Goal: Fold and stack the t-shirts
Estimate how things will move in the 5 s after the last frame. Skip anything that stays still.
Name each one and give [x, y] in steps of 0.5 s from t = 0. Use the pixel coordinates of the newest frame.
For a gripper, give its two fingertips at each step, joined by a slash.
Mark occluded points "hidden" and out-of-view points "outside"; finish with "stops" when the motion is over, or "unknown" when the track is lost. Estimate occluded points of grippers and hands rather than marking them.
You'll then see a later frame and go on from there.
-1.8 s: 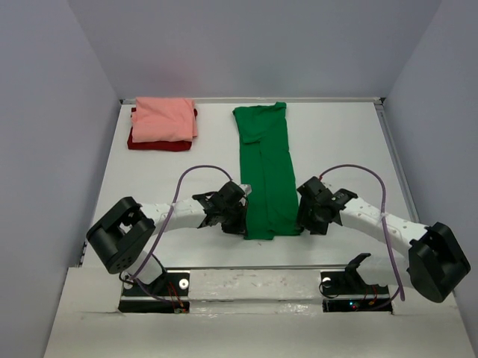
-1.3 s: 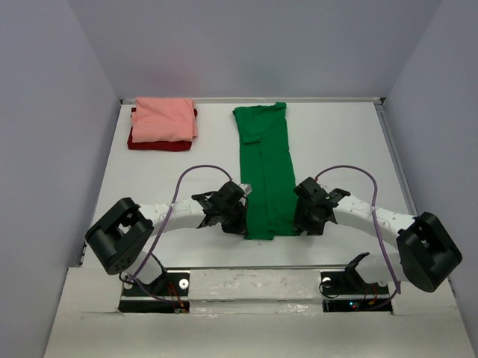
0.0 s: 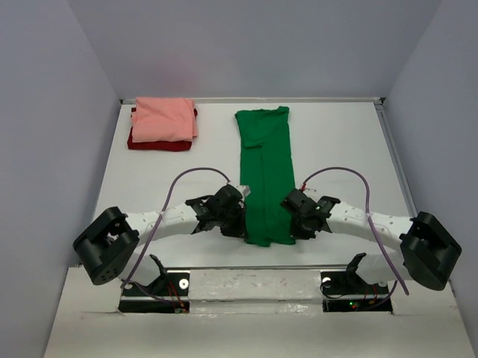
green t-shirt: [267, 176] [265, 187] [265, 182] [265, 172] [266, 164] [266, 163] [267, 160] [264, 158] [256, 155] [252, 154] [252, 154]
robot's left gripper: [248, 236]/[248, 236] [246, 250]/[246, 250] [243, 249]/[243, 249] [247, 195]/[247, 195] [243, 166]/[243, 166] [244, 169]/[244, 169] [244, 167]/[244, 167] [241, 161]/[241, 161] [236, 148]/[240, 148] [226, 155]/[246, 156] [237, 160]/[237, 160]
robot's right gripper: [294, 237]/[294, 237] [298, 246]/[298, 246] [297, 240]/[297, 240] [289, 191]/[289, 191] [289, 164]/[289, 164] [287, 163]/[287, 163] [284, 154]/[289, 153] [279, 149]/[292, 146] [281, 132]/[296, 129] [276, 145]/[284, 143] [269, 158]/[269, 158]

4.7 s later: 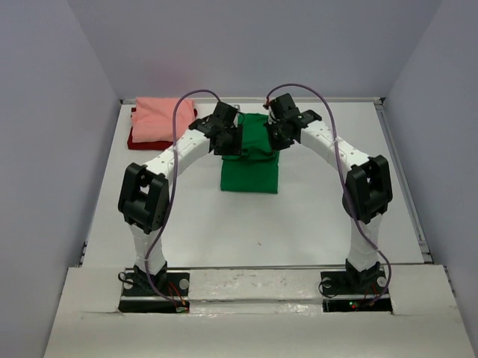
robot's left gripper: [230, 154]/[240, 155] [240, 169]/[240, 169] [244, 182]/[244, 182] [251, 189]/[251, 189] [255, 191]/[255, 191] [250, 192]/[250, 192] [233, 163]/[246, 163] [221, 161]/[234, 159] [221, 157]/[233, 155] stops
robot's right gripper: [273, 149]/[273, 149] [267, 161]/[267, 161] [262, 167]/[262, 167] [260, 155]/[260, 155] [265, 144]/[265, 144] [276, 138]/[280, 136] [277, 151]/[283, 150] [273, 144]/[279, 142] [268, 147]/[274, 146] [267, 149]/[273, 147] [268, 152]/[271, 151]

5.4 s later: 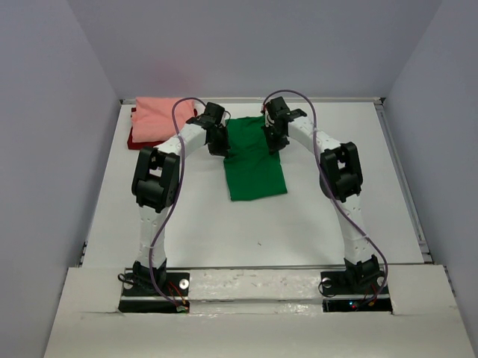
robot's left gripper: [229, 155]/[229, 155] [230, 155]/[230, 155] [232, 154]/[232, 154] [233, 153]/[233, 153] [237, 144]/[237, 144] [231, 149]/[239, 148] [224, 144]/[236, 143] [235, 141]/[235, 141] [244, 155]/[244, 155] [247, 153]/[247, 153] [242, 155]/[242, 155]
robot's right gripper: [272, 152]/[272, 152] [274, 151]/[274, 151] [277, 148]/[277, 148] [281, 148]/[281, 148] [281, 141]/[281, 141] [276, 146]/[281, 145] [274, 145]/[287, 139] [284, 130]/[284, 130] [278, 150]/[278, 150] [279, 143]/[279, 143] [279, 153]/[279, 153]

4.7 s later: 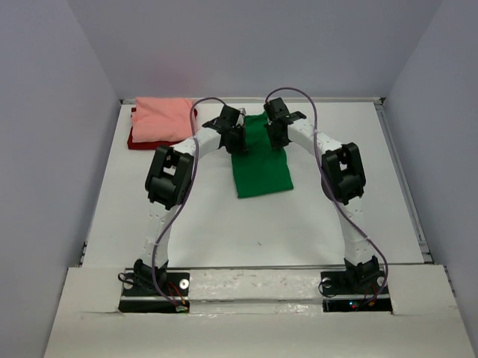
green t-shirt: [260, 156] [258, 160] [264, 173] [267, 186] [264, 197] [263, 203] [262, 205] [262, 205] [261, 203] [262, 198] [263, 197]
robot's left gripper: [247, 153]/[247, 153] [239, 160]/[239, 160] [239, 178]/[239, 178] [246, 193]/[246, 193] [240, 204]/[240, 204] [234, 203]/[234, 203] [237, 194]/[237, 194] [244, 195]/[244, 195] [241, 191]/[241, 191] [239, 190]/[239, 190] [229, 186]/[231, 185]
robot's right gripper: [278, 147]/[278, 147] [283, 159]/[283, 159] [289, 172]/[289, 172] [289, 184]/[289, 184] [287, 196]/[287, 196] [290, 206]/[290, 206] [290, 191]/[290, 191] [286, 197]/[286, 197] [284, 200]/[284, 200] [282, 191]/[282, 191] [284, 188]/[284, 188]

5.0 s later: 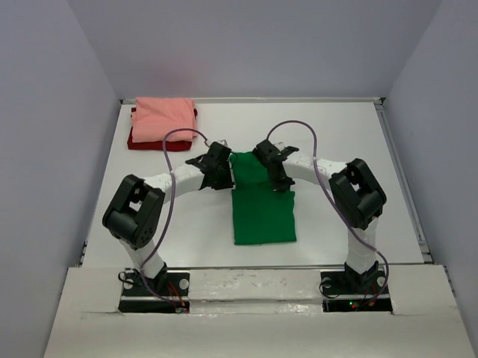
robot's left gripper: [229, 186]/[231, 185] [224, 163]/[241, 161] [226, 228]/[237, 224] [227, 234]/[238, 229] [229, 241]/[239, 235] [234, 242]/[244, 237] [240, 242]/[246, 239] [242, 241]/[242, 241] stops
robot's right gripper: [284, 188]/[284, 188] [289, 173]/[307, 171] [289, 224]/[304, 227] [291, 237]/[305, 244] [287, 230]/[299, 236] [285, 227]/[297, 234] [286, 227]/[298, 234] [286, 227]/[298, 234] [287, 231]/[295, 236] [280, 237]/[290, 242] [284, 237]/[291, 241]

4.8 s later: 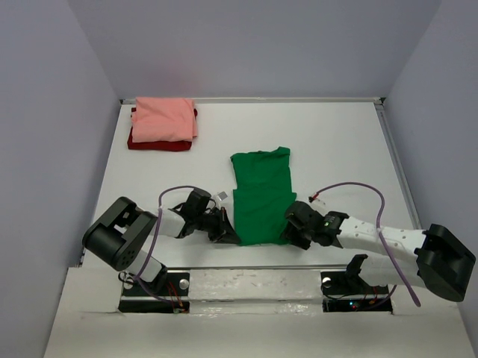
green t-shirt: [264, 198] [264, 198] [264, 198] [264, 198] [266, 198] [265, 197] [264, 192] [264, 181] [264, 170] [261, 154] [257, 139]
robot's left gripper: [240, 240]/[240, 240] [239, 240]/[239, 240] [240, 241]/[240, 241] [240, 241]/[240, 241] [240, 241]/[240, 241] [237, 239]/[237, 239] [239, 227]/[239, 227] [249, 193]/[249, 193] [242, 169]/[242, 169] [239, 149]/[239, 149] [234, 123]/[234, 123]
robot's right gripper: [281, 237]/[290, 242] [284, 237]/[292, 241] [284, 233]/[296, 241] [292, 235]/[301, 242] [297, 239]/[297, 239] [297, 238]/[297, 238] [299, 226]/[299, 226] [295, 201]/[295, 201] [295, 159]/[295, 159] [290, 140]/[290, 140] [285, 113]/[285, 113]

